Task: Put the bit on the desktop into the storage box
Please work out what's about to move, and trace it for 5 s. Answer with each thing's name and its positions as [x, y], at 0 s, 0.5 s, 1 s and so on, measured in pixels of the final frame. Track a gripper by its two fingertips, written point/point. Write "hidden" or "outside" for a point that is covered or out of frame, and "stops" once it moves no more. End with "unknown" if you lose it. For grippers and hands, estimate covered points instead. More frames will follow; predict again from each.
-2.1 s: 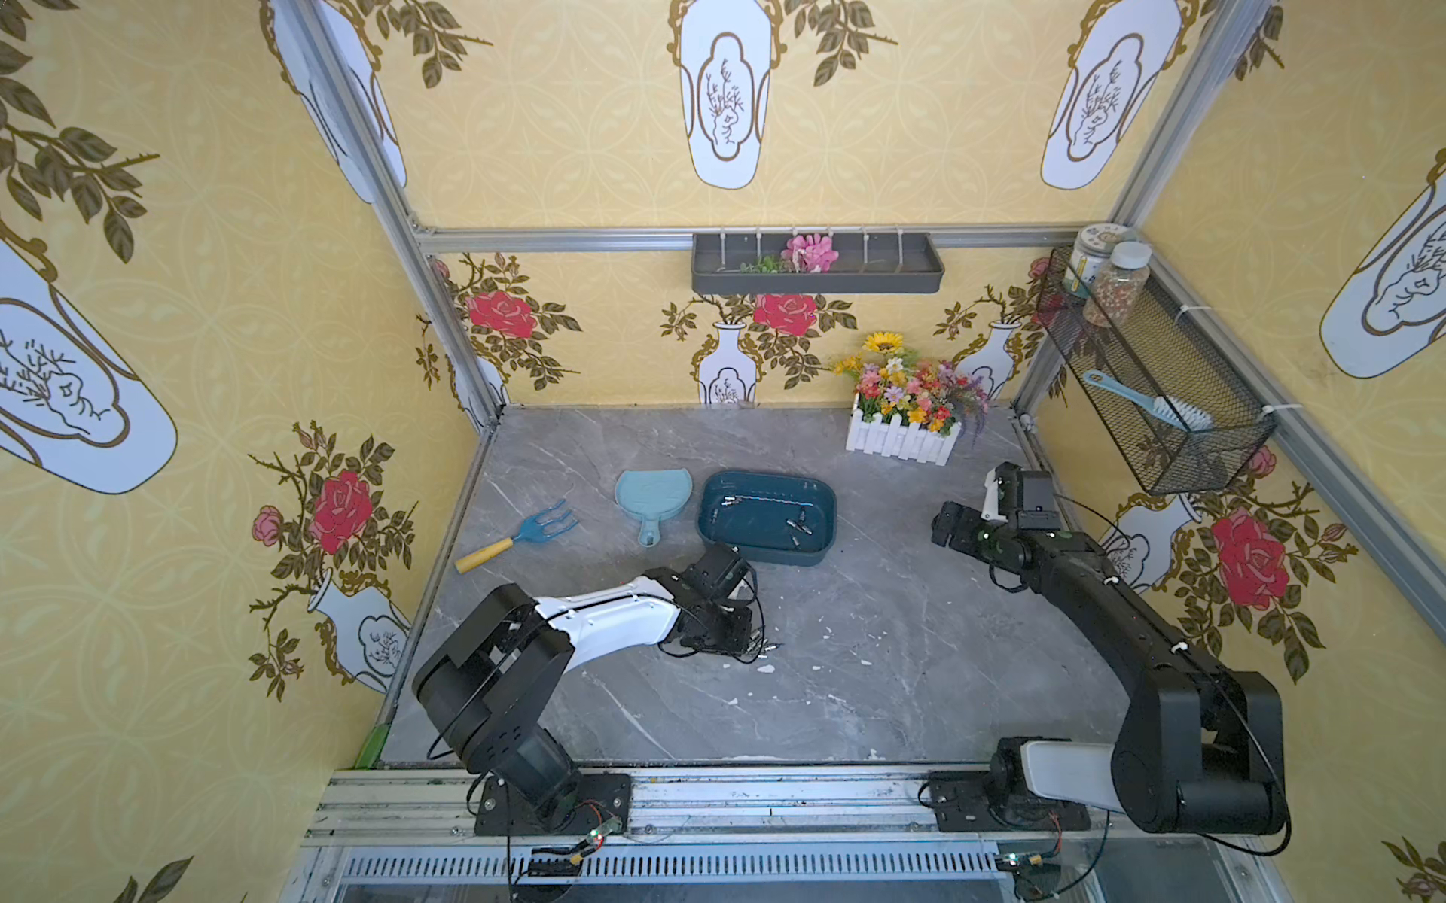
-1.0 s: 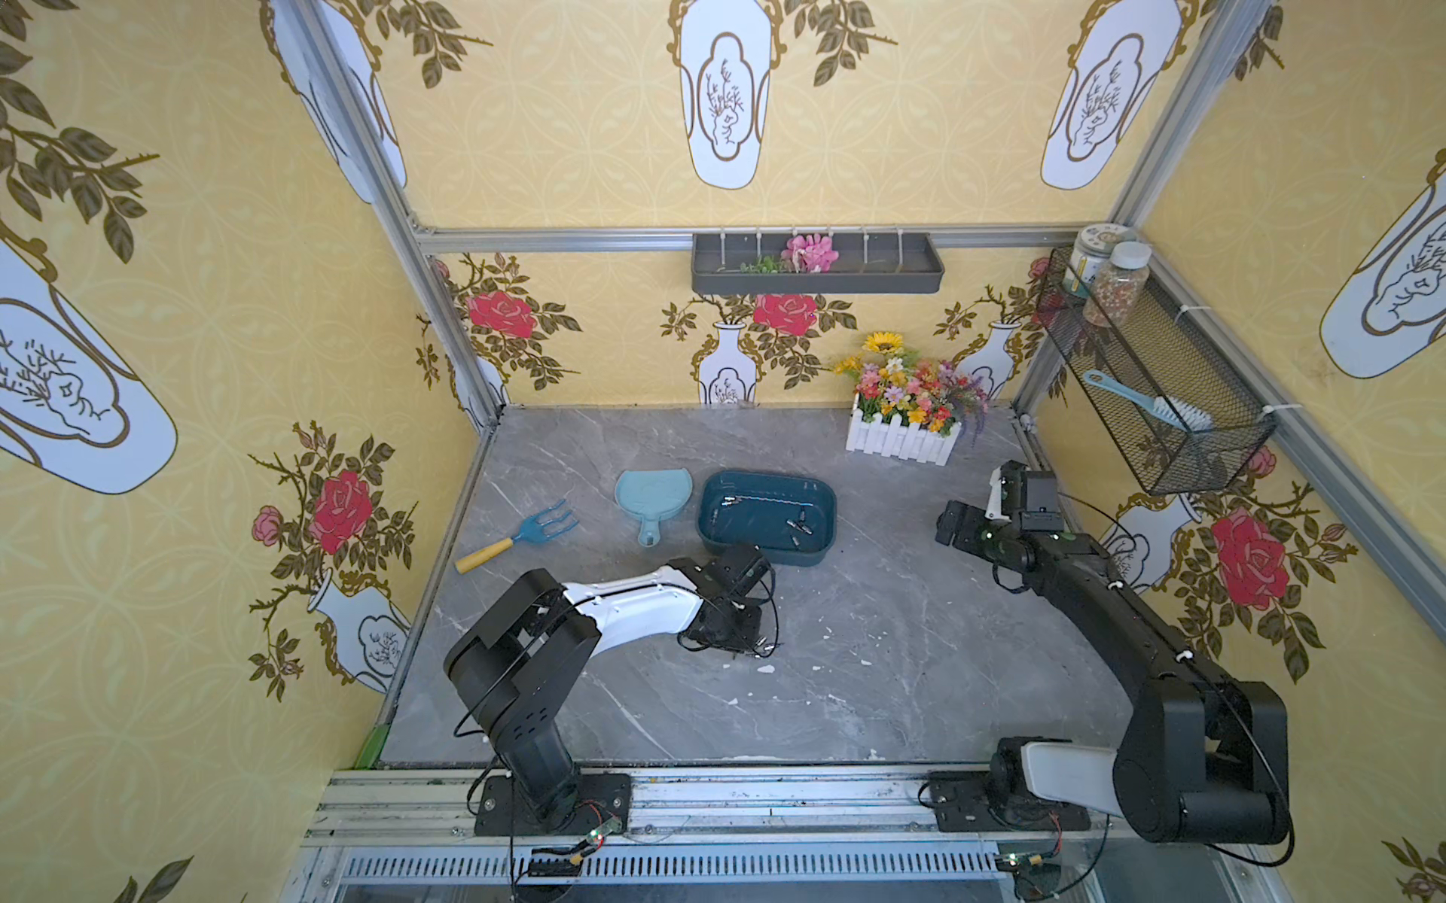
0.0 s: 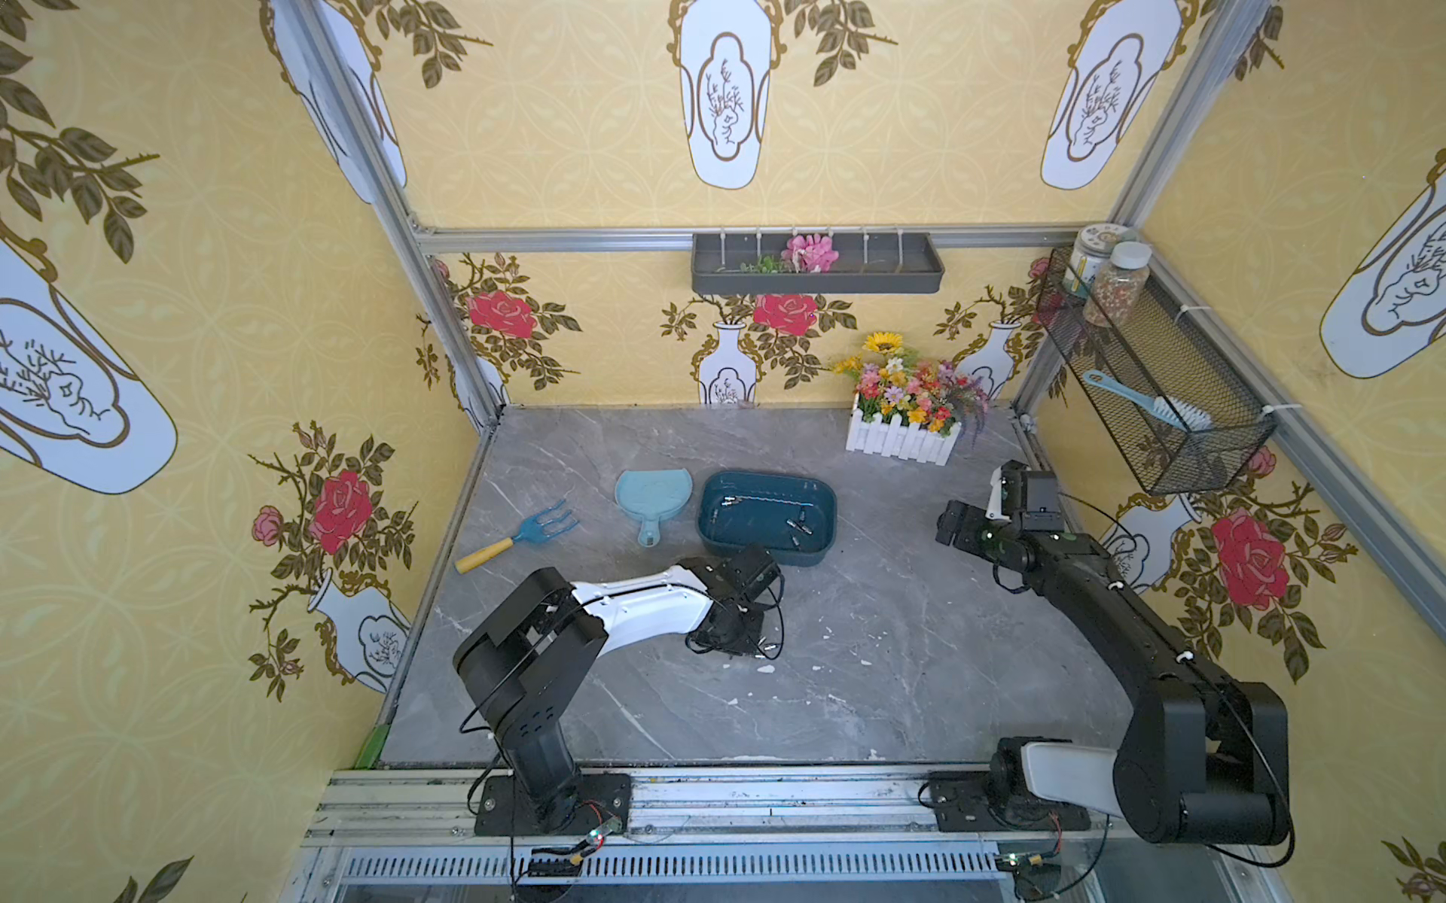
robot's left gripper: [731, 643]/[739, 645] [736, 617]/[744, 619] [746, 533]/[754, 535] [753, 493]/[760, 495] [752, 493]/[759, 495] [751, 494]/[761, 496] [736, 492]/[760, 498] [728, 532]/[755, 539] [764, 609]/[785, 624] [771, 644]/[786, 657] [775, 648]/[787, 659]

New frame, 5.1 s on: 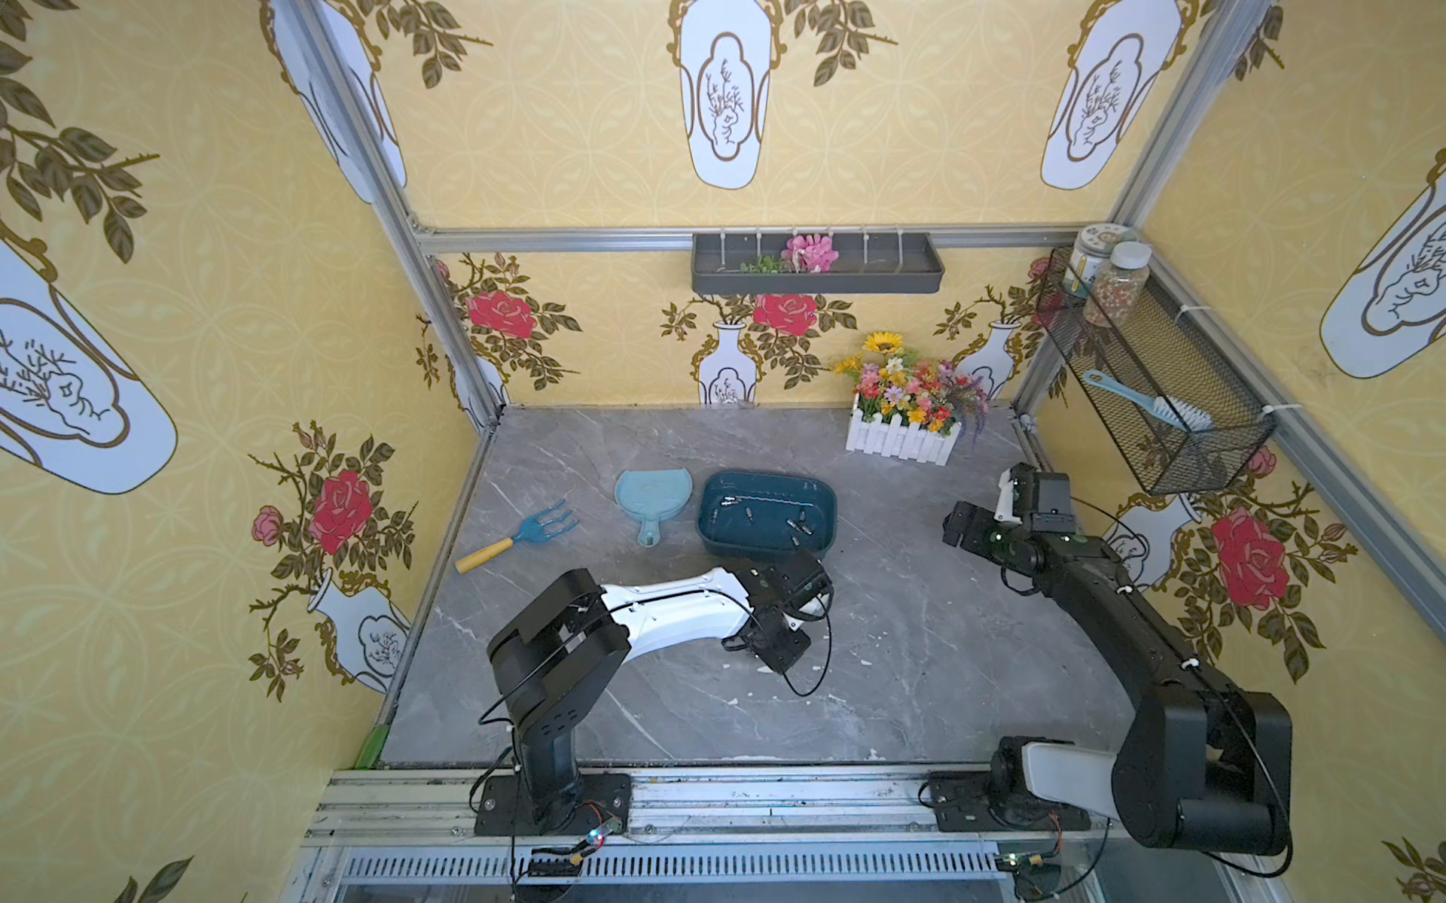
robot's left gripper: [777, 647]/[789, 658] [774, 643]/[786, 655] [771, 644]/[783, 656] [775, 645]/[782, 653] [779, 641]/[785, 646] [789, 586]/[795, 591] [778, 505]/[785, 509] [785, 486]/[791, 490] [786, 489]/[792, 493] [779, 481]/[799, 492] [742, 495]/[770, 507]

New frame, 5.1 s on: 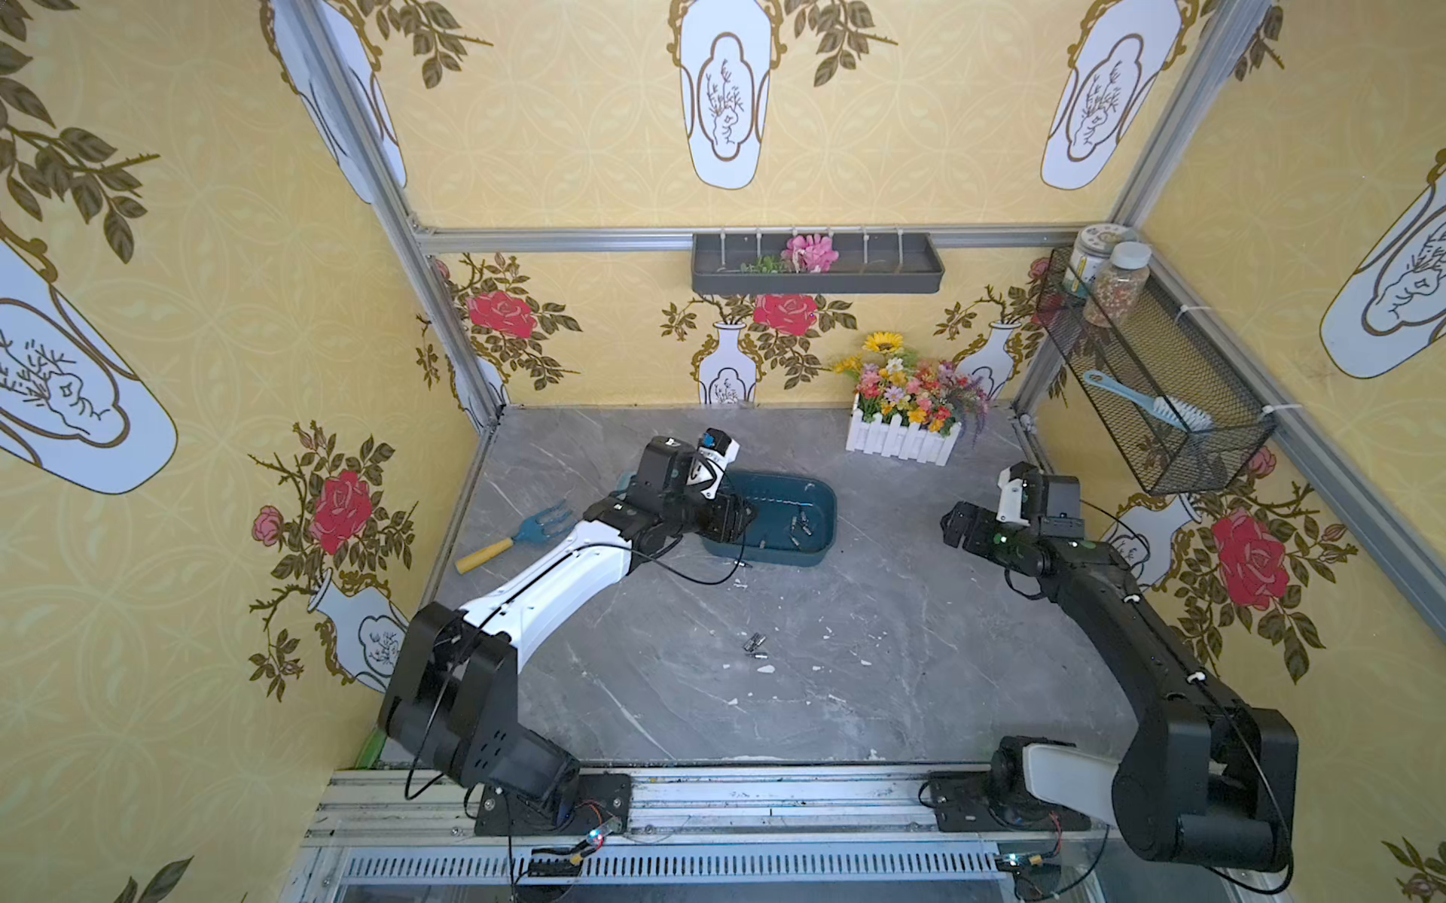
robot's left gripper: [730, 501]/[758, 511] [654, 526]/[694, 520] [619, 529]/[655, 507] [588, 535]/[623, 507] [577, 542]/[610, 510] stops
robot's right gripper: [943, 521]/[994, 540] [896, 518]/[943, 524] [805, 581]/[853, 554] [772, 643]/[802, 605] [761, 678]/[779, 646] [764, 672]/[780, 647] [761, 670]/[774, 649] [760, 669]/[771, 652] [760, 668]/[767, 658] [759, 668]/[764, 662] [759, 645]/[764, 639]

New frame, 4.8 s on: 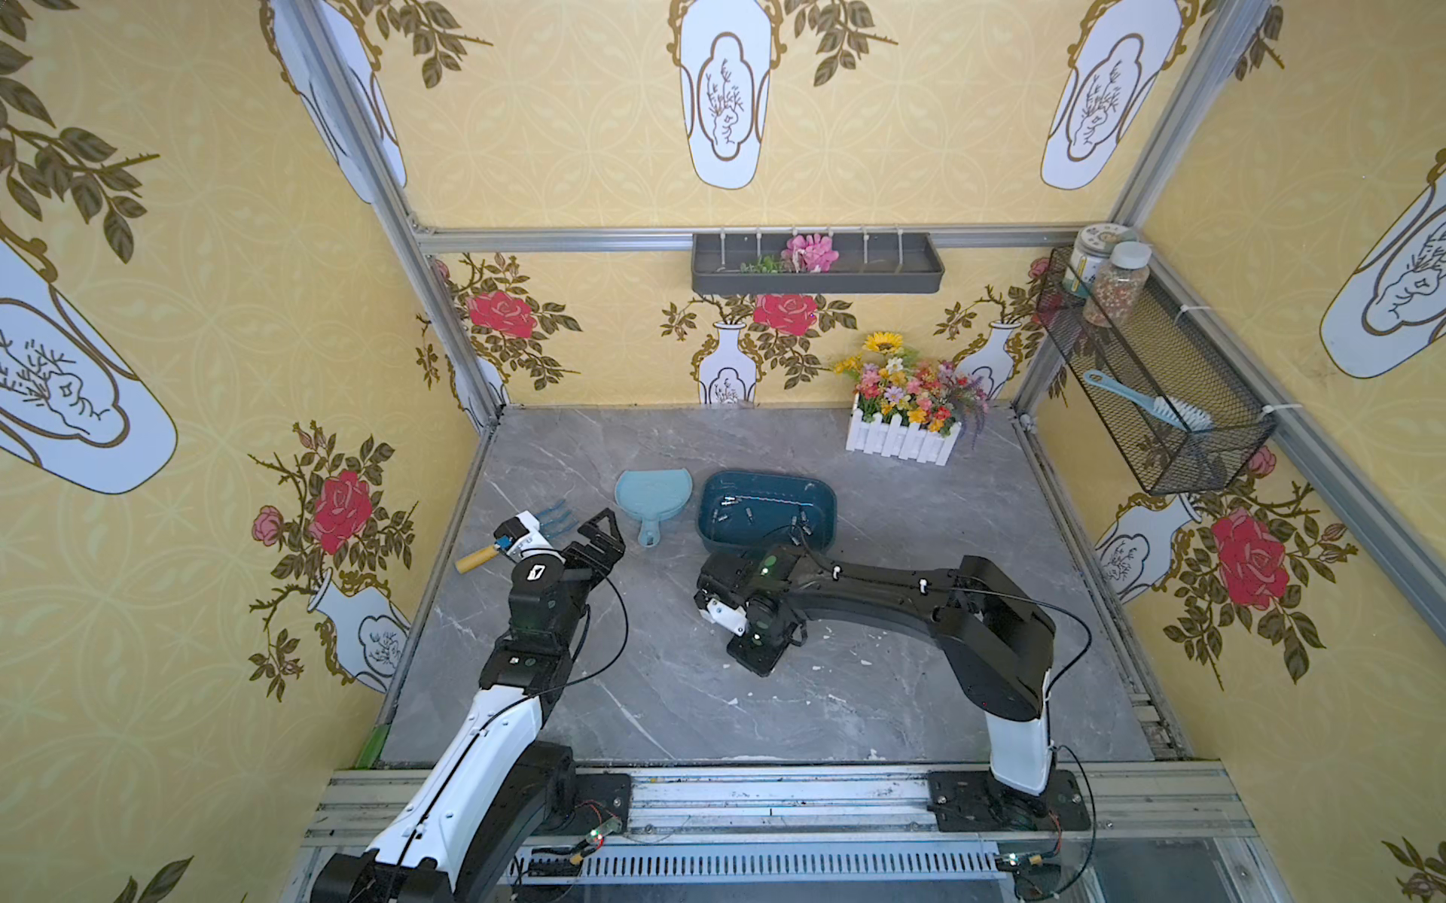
small silver bit: hidden [734, 618] [730, 607] [730, 595] [733, 585] [736, 578] [740, 568] [741, 567] [741, 567] hidden hidden
robot's left gripper: [576, 545]/[609, 512] [578, 547]/[612, 514] [583, 548]/[617, 516] [585, 549]/[619, 517] [586, 549]/[620, 517] [586, 550]/[620, 518] [586, 550]/[620, 518] [602, 540]/[638, 511] [650, 533]/[693, 520] [709, 557]/[755, 560] [746, 587]/[780, 594]
robot's right gripper: [756, 662]/[761, 656] [772, 601]/[777, 595] [796, 541]/[802, 537] [805, 532]/[811, 529] [805, 530]/[812, 526] [803, 525]/[825, 514] [831, 517]/[869, 500] [907, 501]/[964, 501] [931, 496]/[979, 512] stops

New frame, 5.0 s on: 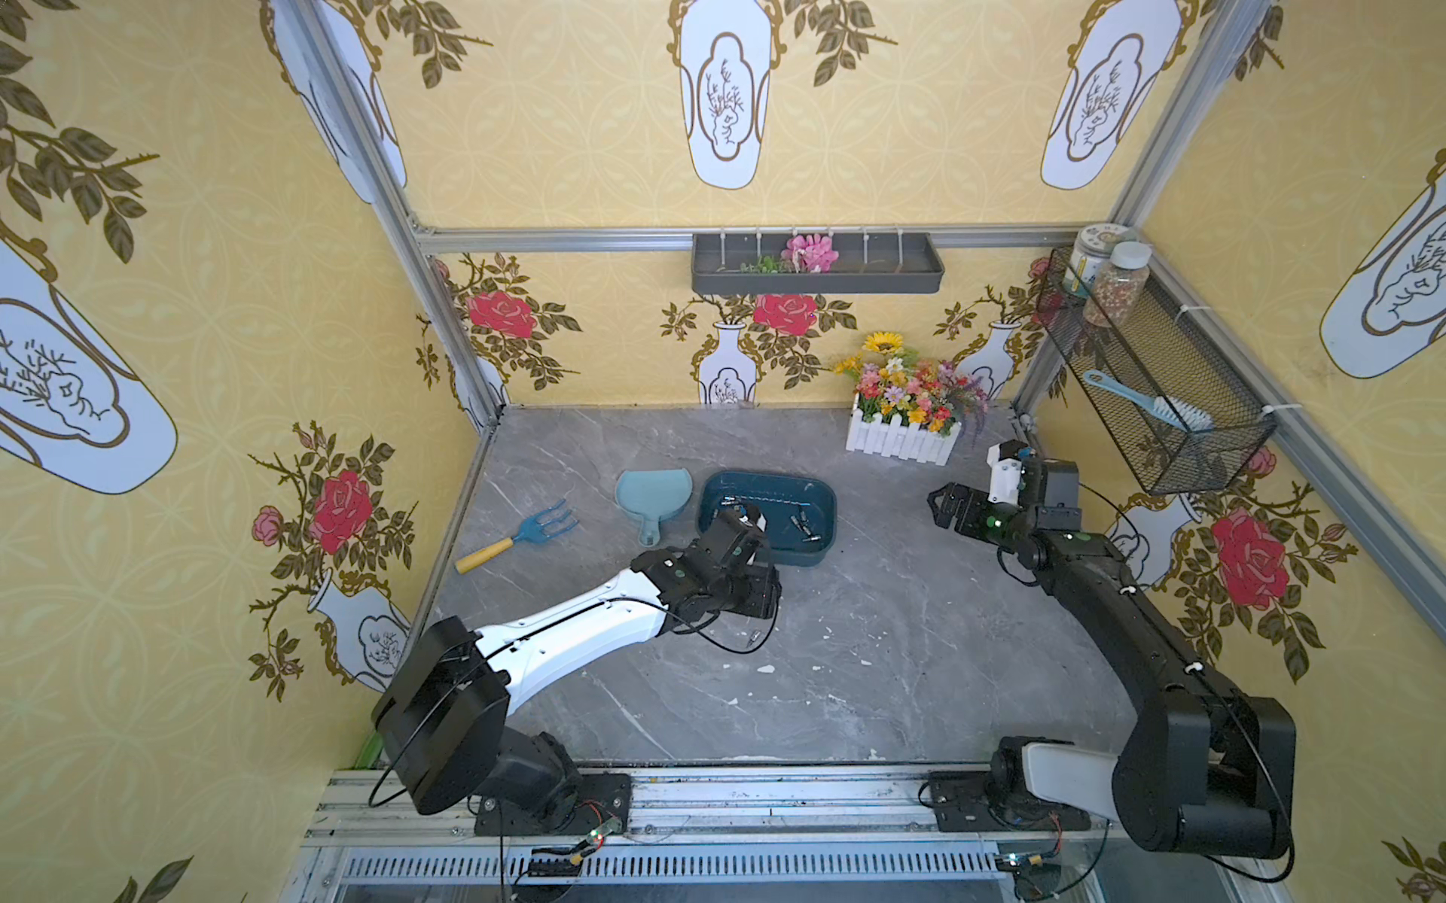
robot's left gripper: [745, 585]/[781, 592] [750, 626]/[774, 633] [751, 635]/[770, 641] [749, 639]/[760, 643] [750, 637]/[757, 640] [759, 625]/[766, 627] [776, 582]/[783, 584] [780, 520]/[787, 523] [784, 484]/[791, 486] stops

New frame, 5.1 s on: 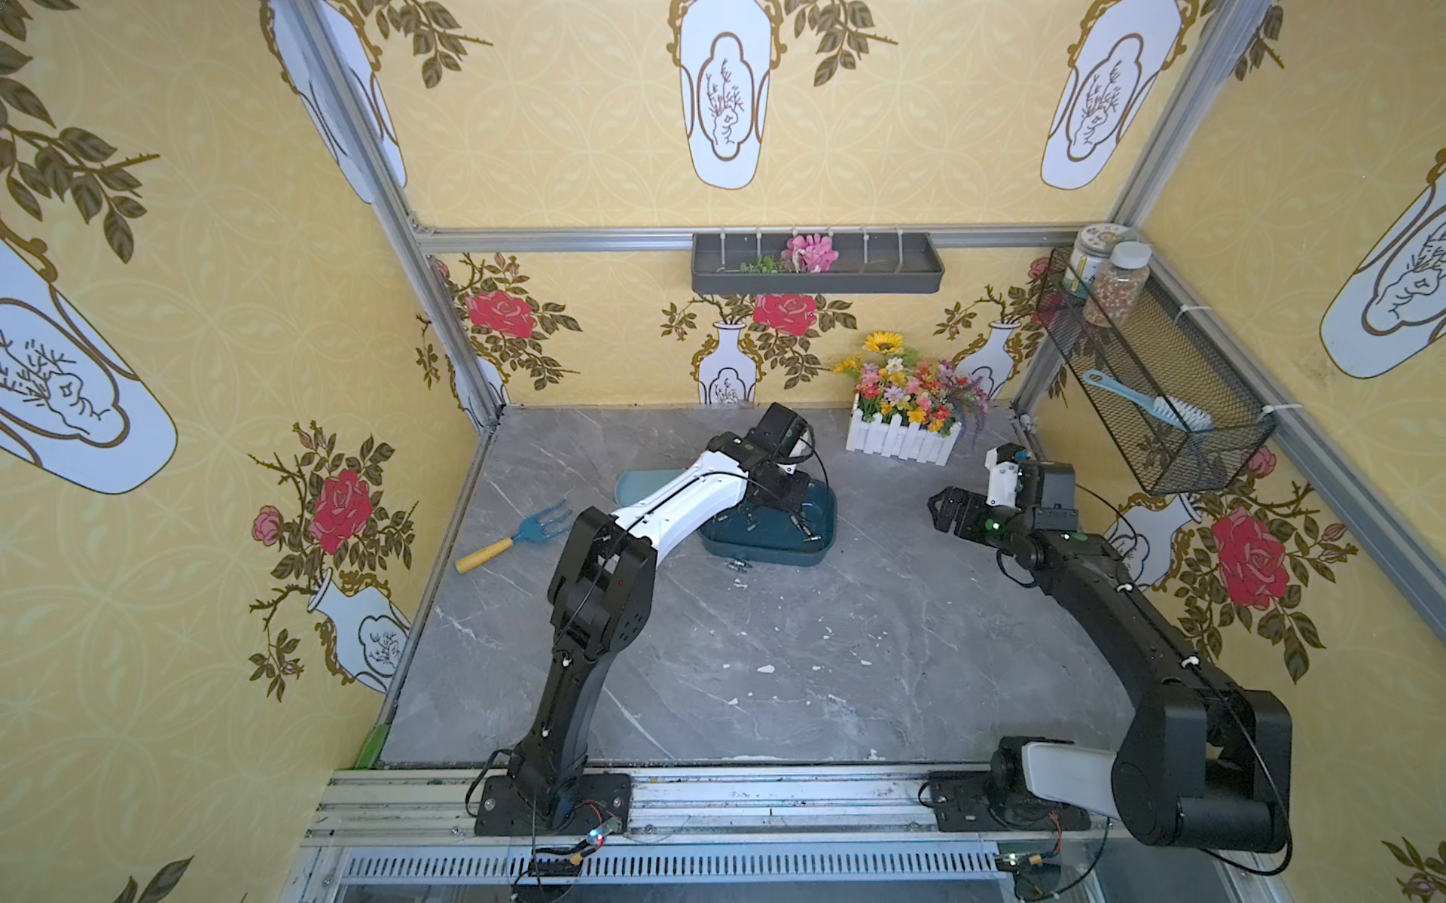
robot's left gripper: [787, 495]/[794, 497] [778, 494]/[796, 500] [763, 500]/[788, 507] [700, 506]/[731, 512] [654, 514]/[693, 513] [623, 526]/[663, 515] [594, 540]/[642, 519] stops
robot's right gripper: [931, 501]/[980, 516] [930, 503]/[979, 517] [928, 504]/[976, 516] [912, 505]/[959, 515] [875, 507]/[921, 508] [827, 531]/[872, 519] [765, 585]/[802, 557] [740, 601]/[764, 577] [732, 591]/[749, 573] stops

